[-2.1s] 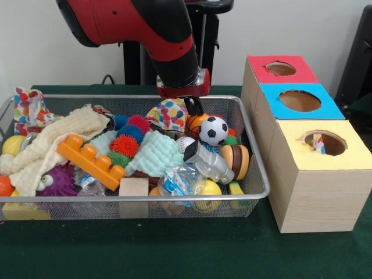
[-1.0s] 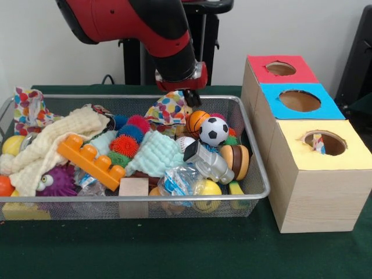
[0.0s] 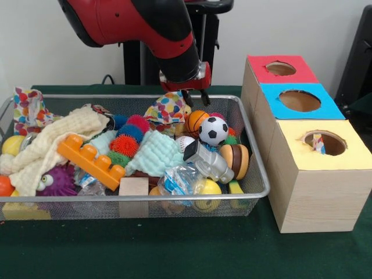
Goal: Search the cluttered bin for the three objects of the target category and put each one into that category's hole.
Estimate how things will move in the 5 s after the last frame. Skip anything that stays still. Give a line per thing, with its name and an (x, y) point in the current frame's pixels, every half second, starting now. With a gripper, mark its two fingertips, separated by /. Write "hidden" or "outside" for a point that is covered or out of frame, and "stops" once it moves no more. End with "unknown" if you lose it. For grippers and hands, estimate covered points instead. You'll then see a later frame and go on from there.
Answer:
colorful polka-dot cloth: (166, 112) (166, 112) (165, 109) (166, 108) (166, 108) (166, 108) (164, 109) (153, 108) (152, 111) (159, 117) (160, 119)
gripper: (202, 106)/(193, 107) (205, 107)/(191, 108) (206, 96)/(189, 98) (200, 76)/(182, 79) (196, 76)/(179, 79) (199, 87)/(182, 90) (196, 93)/(179, 95) (182, 98)/(165, 100) (179, 106)/(161, 108) (181, 120)/(181, 120) (181, 122)/(181, 122)

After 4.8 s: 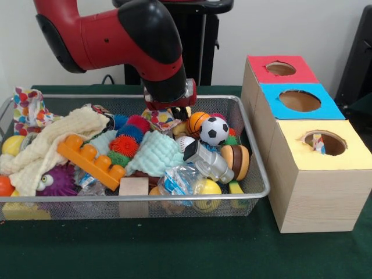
gripper: (181, 122)/(181, 122) (181, 121)/(181, 121) (185, 108)/(185, 108) (186, 103)/(186, 103) (181, 109)/(181, 109) (174, 110)/(174, 110) (176, 109)/(175, 110) (185, 111)/(166, 113) (182, 103)/(163, 105) (177, 92)/(157, 94) (181, 92)/(161, 94)

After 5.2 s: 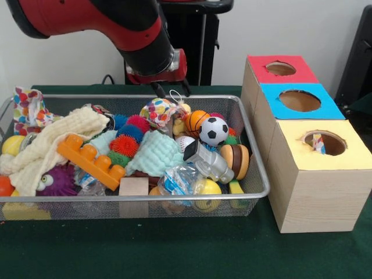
colorful polka-dot cloth: (160, 112) (161, 113) (161, 112) (155, 109) (147, 107) (150, 108) (156, 111) (158, 111) (164, 111) (171, 114) (184, 115)
gripper: (183, 97)/(163, 99) (187, 107)/(168, 109) (186, 107)/(167, 109) (178, 106)/(159, 107) (170, 104)/(152, 105) (173, 108)/(155, 109) (166, 110)/(166, 110) (168, 110)/(168, 110) (174, 101)/(174, 101) (179, 105)/(179, 105) (198, 108)/(198, 108)

